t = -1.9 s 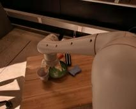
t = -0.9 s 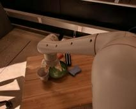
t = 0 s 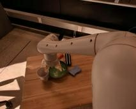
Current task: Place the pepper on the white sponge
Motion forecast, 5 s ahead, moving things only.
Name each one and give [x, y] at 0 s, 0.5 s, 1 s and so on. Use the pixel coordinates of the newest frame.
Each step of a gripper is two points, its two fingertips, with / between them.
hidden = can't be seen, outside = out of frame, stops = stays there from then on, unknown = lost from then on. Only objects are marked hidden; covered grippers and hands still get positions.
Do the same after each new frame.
robot's right gripper: [47, 71]/[60, 70] [47, 66]/[61, 65] [52, 52]/[64, 50] [53, 53]/[66, 51] [60, 47]/[71, 49] [58, 48]/[68, 50] [55, 51]/[64, 53] [53, 51]/[63, 52] [51, 53]/[61, 53] [52, 55]/[62, 55] [54, 55]/[62, 56]

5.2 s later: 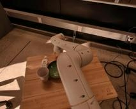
red pepper: [59, 57] [58, 56] [56, 52] [61, 52] [66, 52] [71, 52] [72, 60] [77, 64] [76, 68] [73, 69] [72, 69]
robot's right gripper: [55, 55]/[61, 56] [58, 56]/[59, 56] [56, 49]/[57, 49] [60, 45]/[60, 45] [72, 48]/[73, 49] [70, 49]/[71, 49] [71, 57]/[72, 57] [78, 61]/[79, 61] [77, 65]/[78, 65] [71, 66]/[78, 66] [67, 66]/[79, 66]

